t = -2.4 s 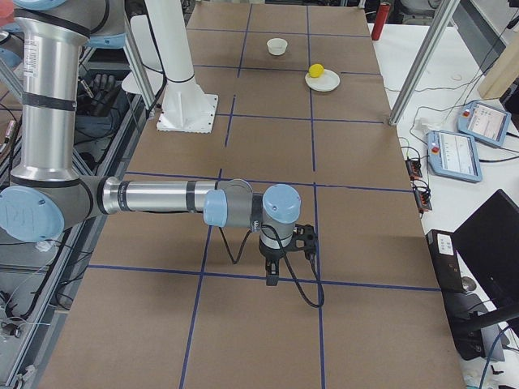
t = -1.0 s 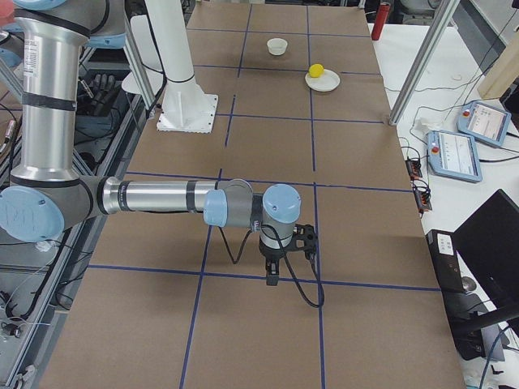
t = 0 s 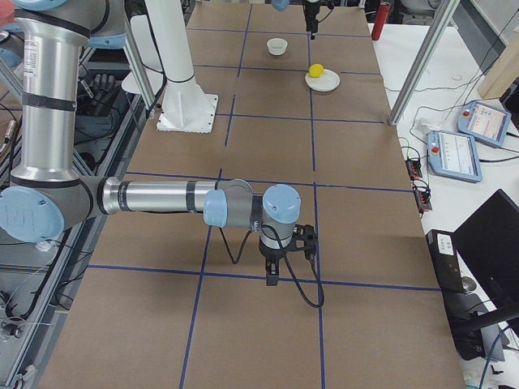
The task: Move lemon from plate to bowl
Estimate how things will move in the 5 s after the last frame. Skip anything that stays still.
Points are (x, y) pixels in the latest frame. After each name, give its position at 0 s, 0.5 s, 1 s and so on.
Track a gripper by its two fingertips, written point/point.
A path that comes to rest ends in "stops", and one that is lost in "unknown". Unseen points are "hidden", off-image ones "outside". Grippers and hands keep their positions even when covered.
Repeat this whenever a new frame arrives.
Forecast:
yellow lemon: (316, 70) (316, 70) (316, 70) (316, 70) (318, 68) (320, 65) (318, 42) (300, 32) (288, 30) (281, 34) (280, 38)
right gripper: (313, 39)/(309, 34) (316, 54)/(311, 49) (320, 69)/(312, 63) (320, 74)/(313, 69) (322, 72)/(315, 67) (324, 69)/(317, 64) (321, 47)/(316, 41) (302, 37)/(299, 32) (288, 35)/(287, 29) (281, 39)/(280, 33) (279, 40)/(279, 34)

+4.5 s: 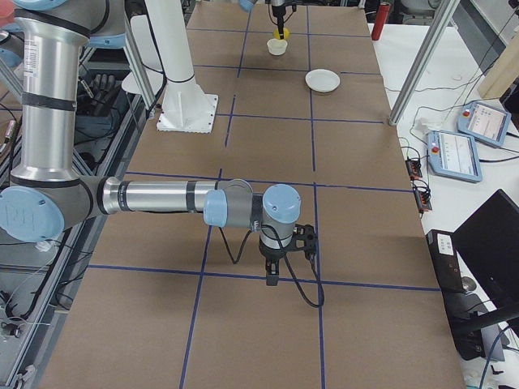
yellow lemon: (281, 34) (280, 38) (279, 42) stops

